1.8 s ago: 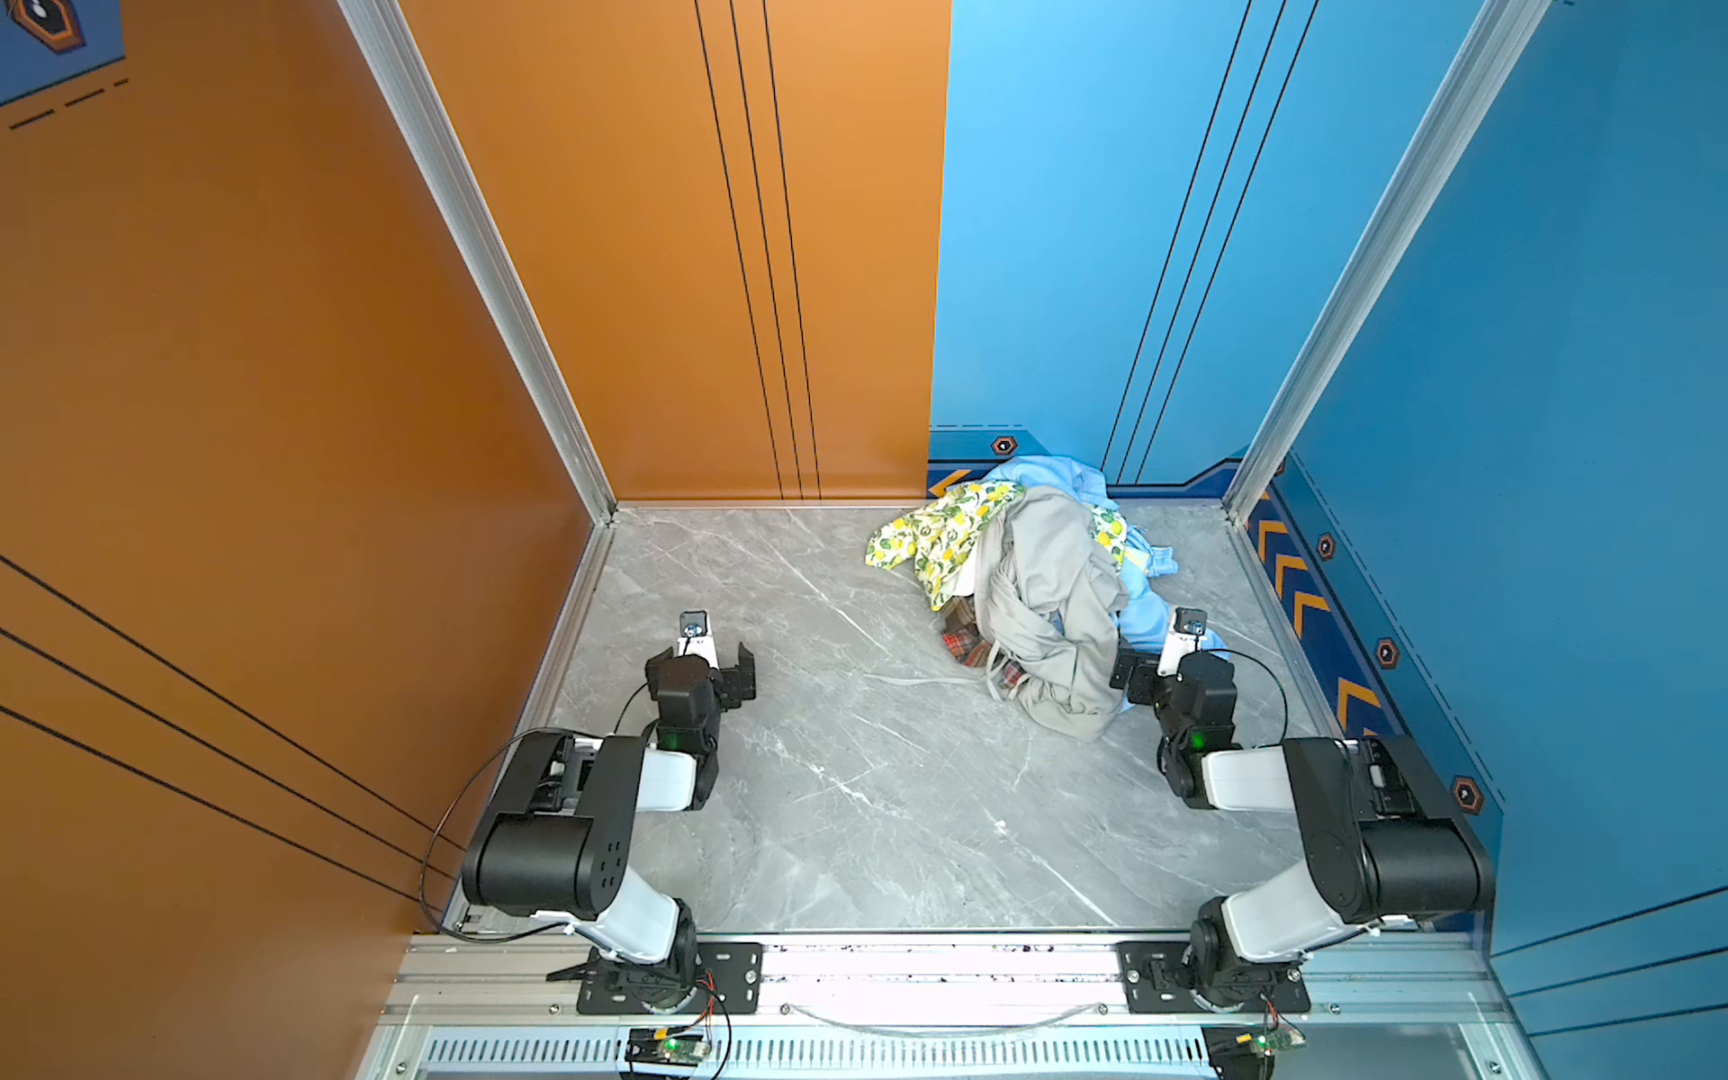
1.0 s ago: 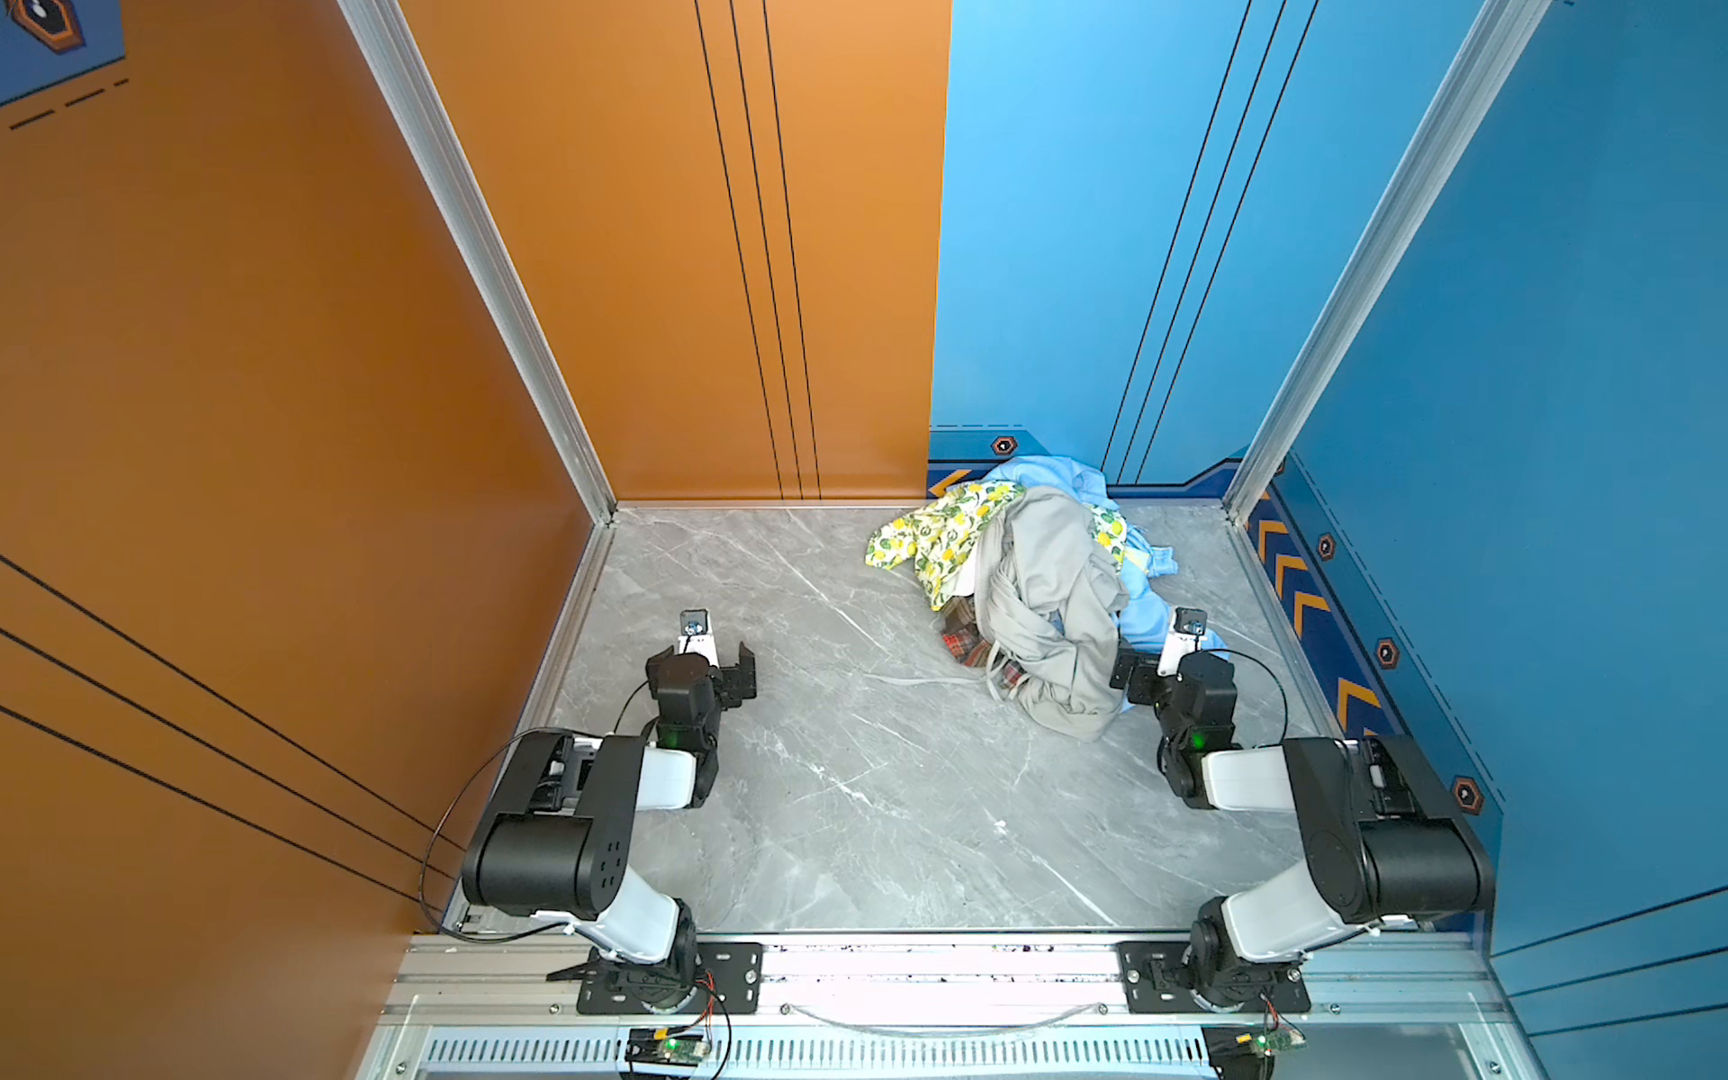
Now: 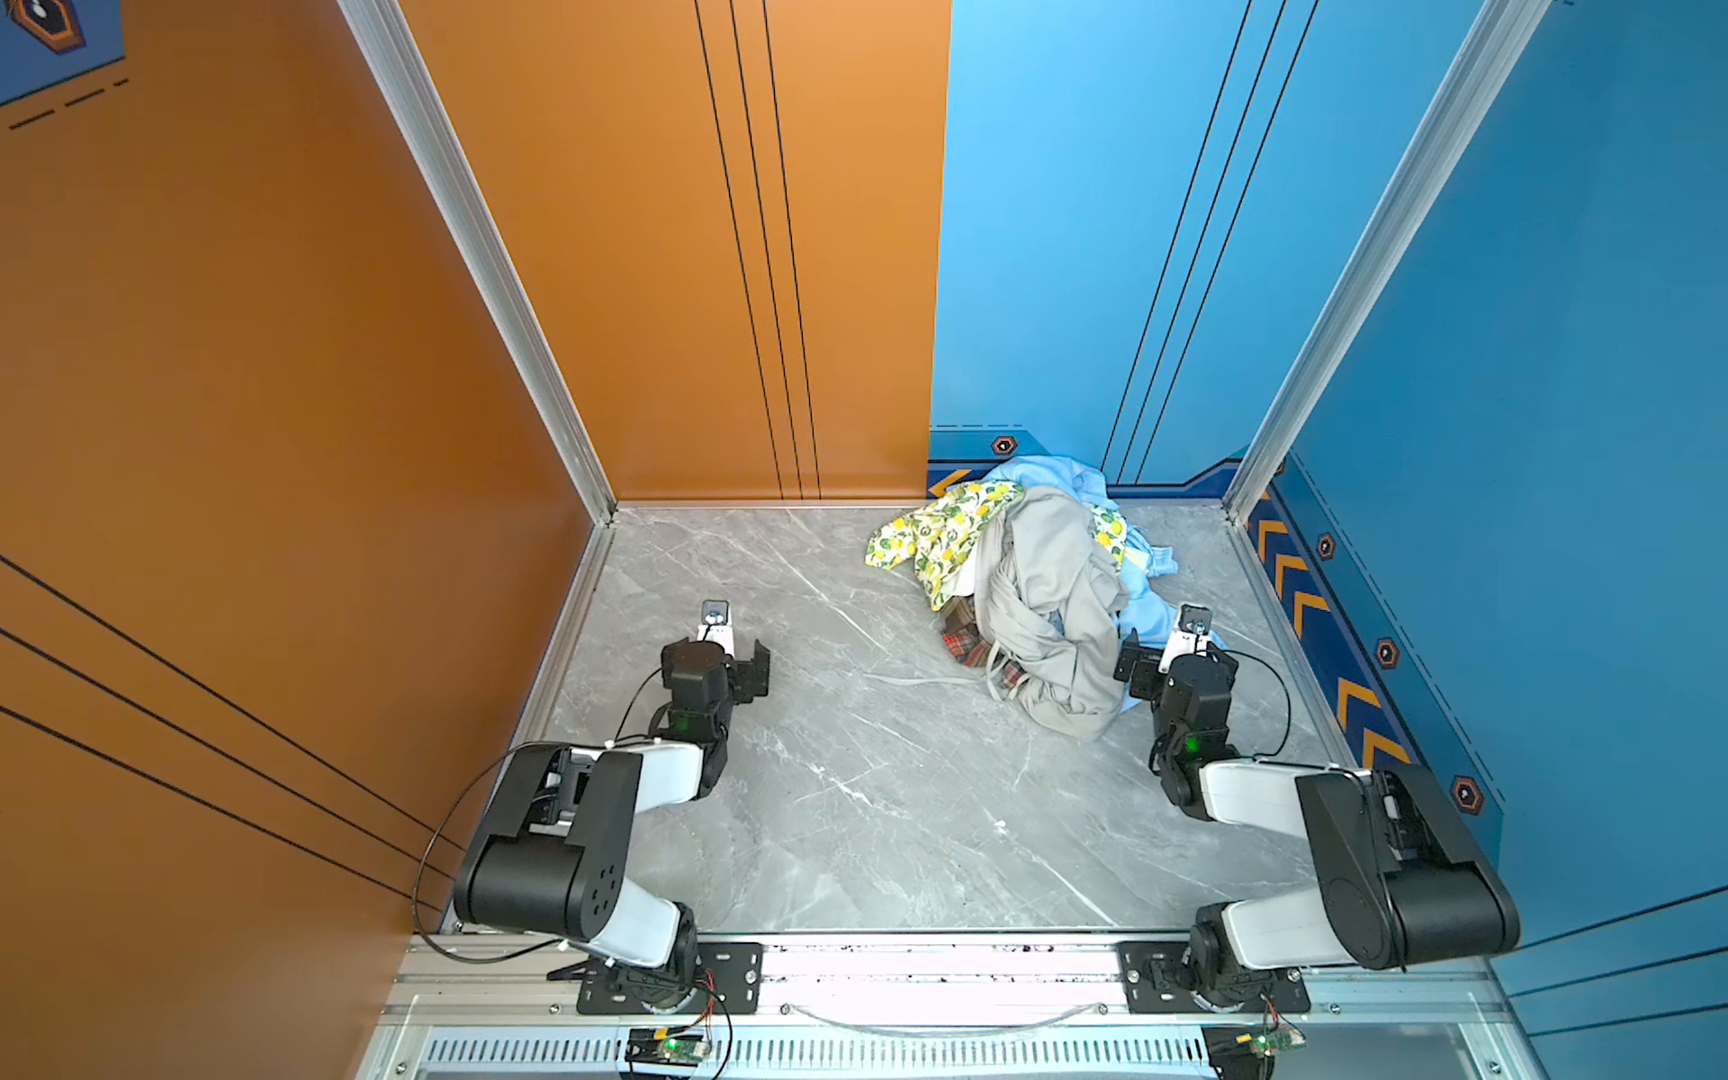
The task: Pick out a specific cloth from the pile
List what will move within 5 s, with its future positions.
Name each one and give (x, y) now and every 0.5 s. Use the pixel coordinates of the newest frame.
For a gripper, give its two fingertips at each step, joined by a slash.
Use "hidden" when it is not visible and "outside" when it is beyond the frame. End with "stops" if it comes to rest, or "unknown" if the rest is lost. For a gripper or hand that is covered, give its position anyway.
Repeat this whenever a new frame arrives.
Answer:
red plaid shirt: (994, 626) (994, 626) (994, 626) (994, 626) (994, 626) (994, 626) (994, 626) (994, 626) (997, 606) (1000, 577) (1004, 551)
robot's left gripper: (692, 642)/(757, 645) (760, 602)/(824, 620) (871, 626)/(920, 637) (923, 631)/(951, 620) (930, 642)/(953, 628) (939, 650)/(961, 637) (948, 653)/(968, 641) (960, 647)/(970, 640) (976, 602)/(977, 601) (1029, 434)/(1031, 433) (1047, 423)/(1049, 422)
robot's right gripper: (1134, 632)/(1205, 645) (1161, 623)/(1237, 645) (1137, 607)/(1210, 621) (1125, 608)/(1196, 618) (1046, 633)/(1110, 609) (1003, 670)/(1057, 626) (1008, 665)/(1065, 622) (1015, 658)/(1075, 616) (1038, 634)/(1105, 607) (1079, 596)/(1150, 590) (1068, 582)/(1136, 572)

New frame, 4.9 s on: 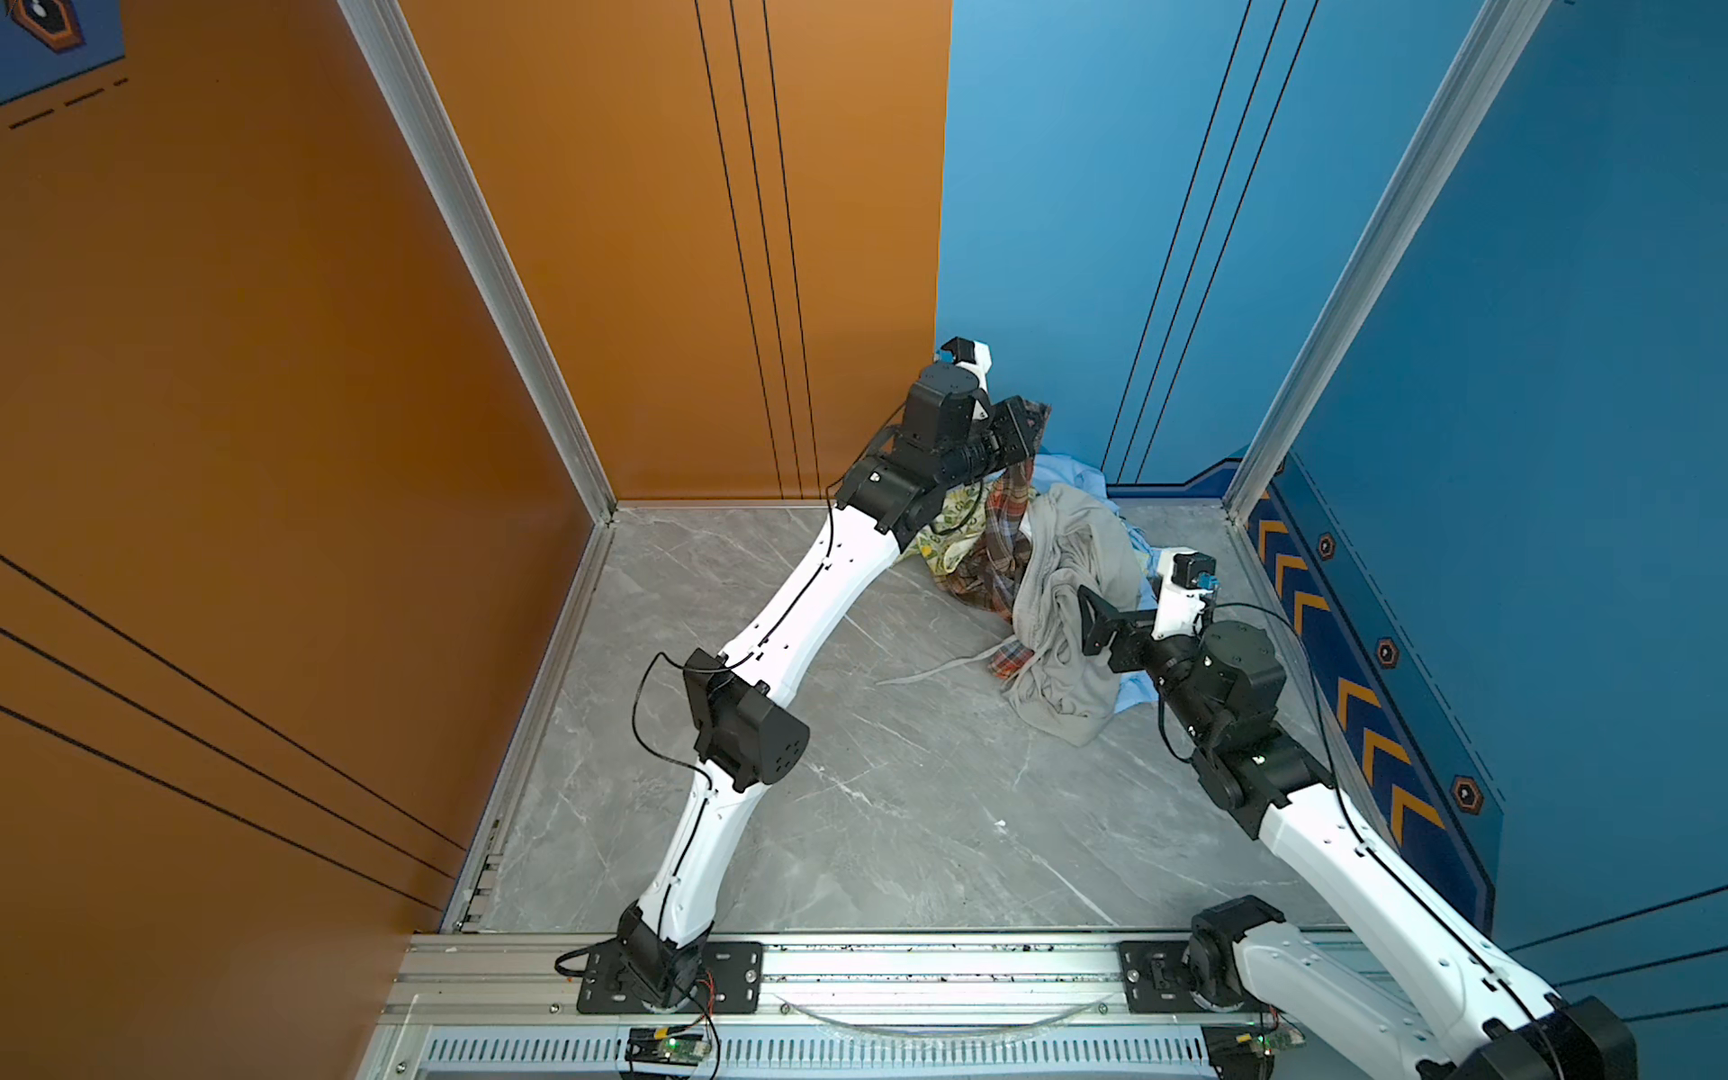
red plaid shirt: (1002, 553) (1010, 543) (1001, 552) (995, 543) (1000, 541) (1004, 544) (1016, 553) (1021, 562) (988, 548) (846, 523) (705, 521)
grey drawstring garment: (1075, 613) (1083, 632) (1096, 650) (1118, 653) stops
robot's left gripper: (1041, 420)/(1043, 419) (1056, 410)/(1058, 409) (1024, 419)/(1026, 419) (941, 475)/(971, 468) (927, 564)/(982, 570) (1003, 575)/(1060, 592) (1030, 548)/(1032, 548) (1027, 486)/(1030, 486) (981, 414)/(984, 415) (814, 336)/(817, 336) (636, 338)/(640, 337)
robot's right gripper: (1081, 590)/(1151, 584) (1003, 557)/(1063, 536) (1014, 514)/(1017, 513) (1068, 390)/(1071, 389) (1072, 363)/(1075, 363) (1057, 384)/(1060, 384) (1090, 424)/(1093, 424) (1073, 520)/(1126, 523) (1047, 579)/(1112, 573) (1011, 620)/(1073, 604) (991, 641)/(1053, 620)

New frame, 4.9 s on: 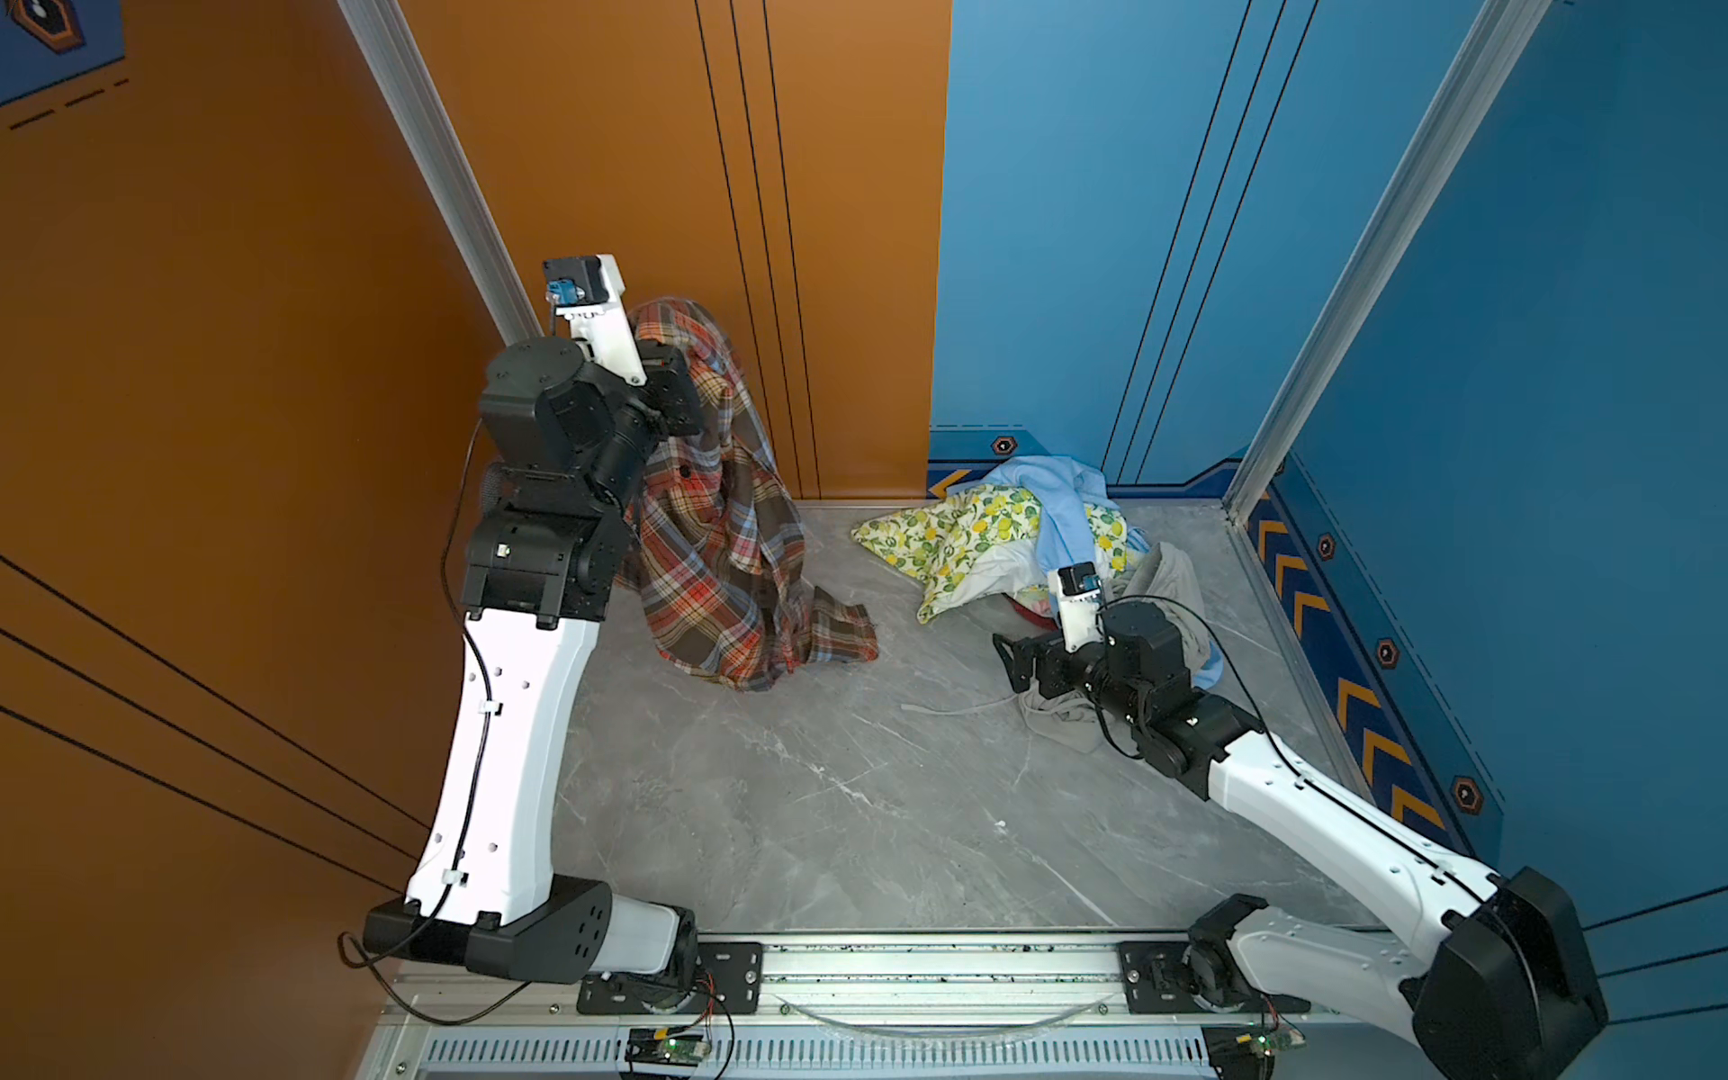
red plaid shirt: (724, 521) (659, 532) (698, 588) (732, 637) (740, 644) (725, 633) (704, 618) (698, 618) (685, 630) (678, 618) (673, 616)
robot's left gripper: (665, 335)/(669, 334) (577, 356)/(580, 355) (664, 448)/(667, 447) (687, 543)/(689, 542) (770, 643)/(772, 642) (751, 653)/(753, 652) (731, 625)/(733, 624) (723, 623)/(724, 621) (694, 634)/(695, 632) (688, 607)/(688, 605) (677, 617)/(684, 571)
robot's right gripper: (995, 638)/(1056, 618) (974, 656)/(1034, 631) (971, 656)/(1032, 631) (971, 655)/(1031, 630) (971, 659)/(1031, 634) (972, 662)/(1031, 638) (965, 672)/(1024, 649) (968, 661)/(1027, 640) (975, 656)/(1033, 637) (970, 657)/(1027, 638) (959, 656)/(1016, 634)

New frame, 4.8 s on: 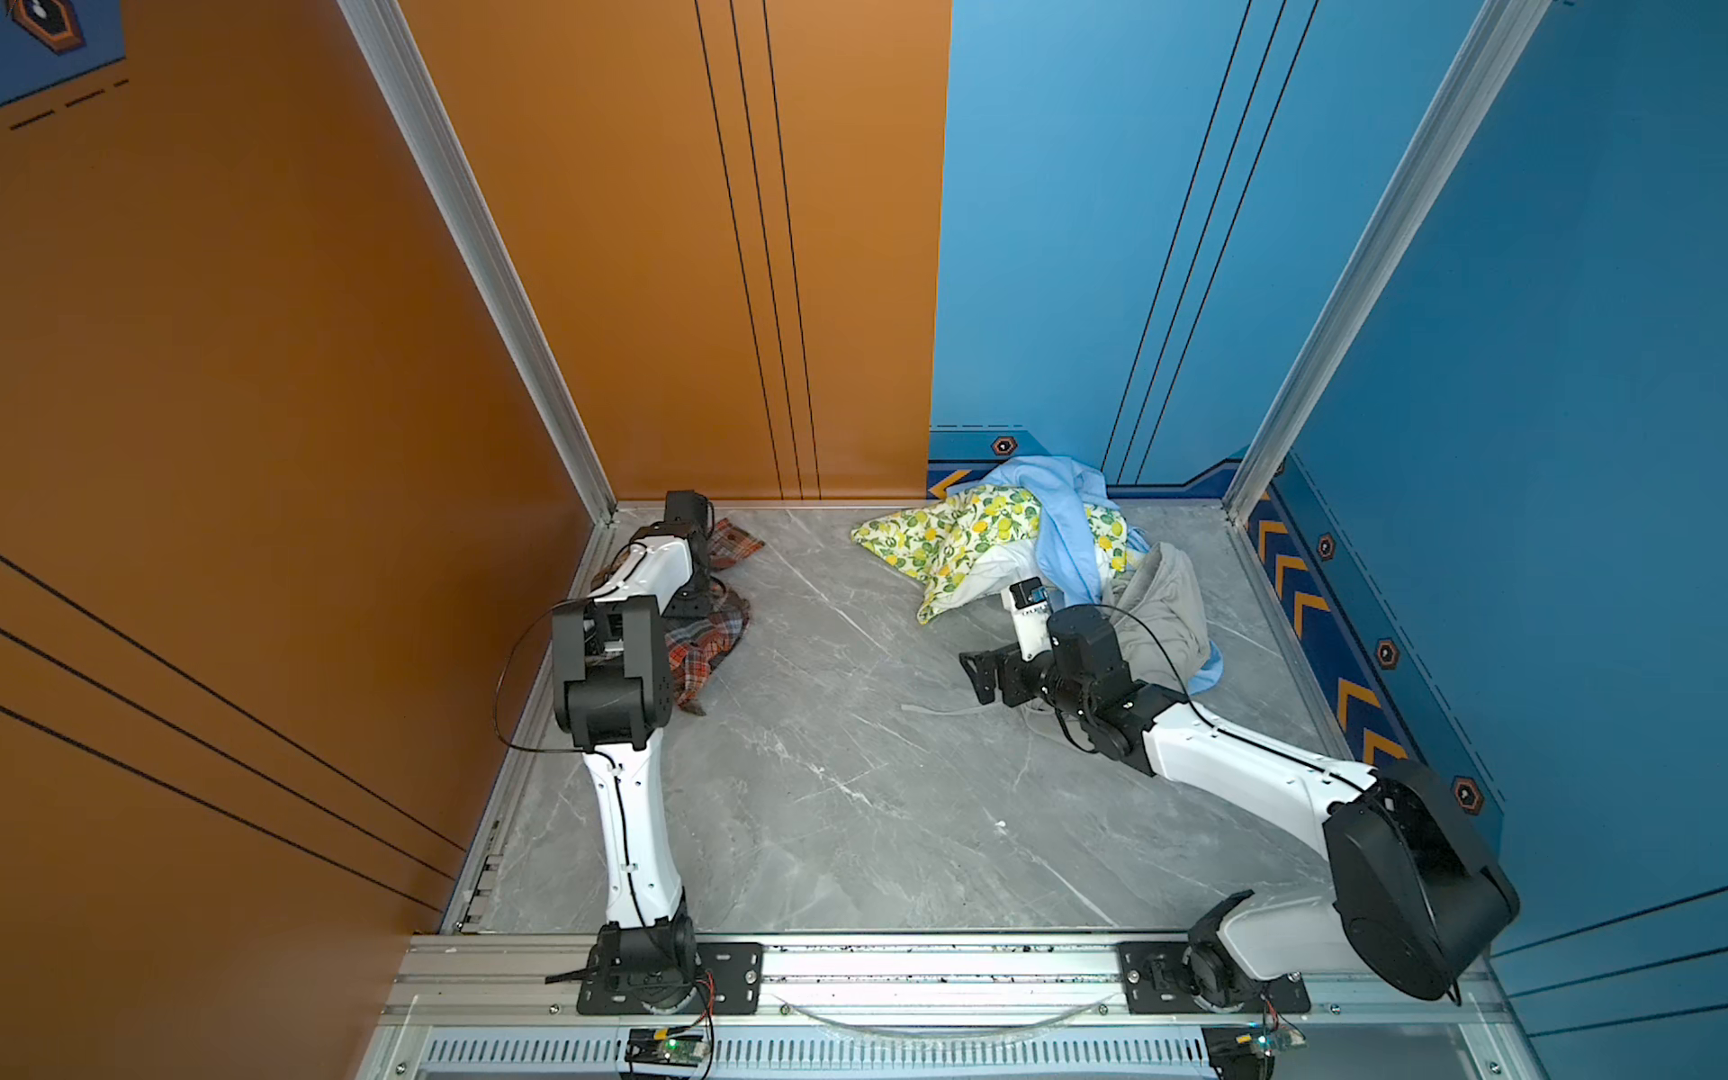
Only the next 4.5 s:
robot's left gripper: (685, 612)/(686, 588) (658, 592)/(674, 534) (687, 554)/(732, 508) (744, 537)/(811, 536) (667, 620)/(736, 614) (648, 650)/(715, 639) (652, 654)/(716, 643) (684, 652)/(747, 650) stops
robot's right gripper: (961, 658)/(1018, 637) (966, 646)/(1025, 623) (994, 637)/(1058, 618) (1082, 602)/(1156, 597) (1119, 634)/(1194, 636) (1133, 635)/(1207, 642) (1134, 644)/(1205, 652) (1118, 655)/(1185, 662) (1122, 638)/(1189, 646) (1122, 638)/(1189, 646)

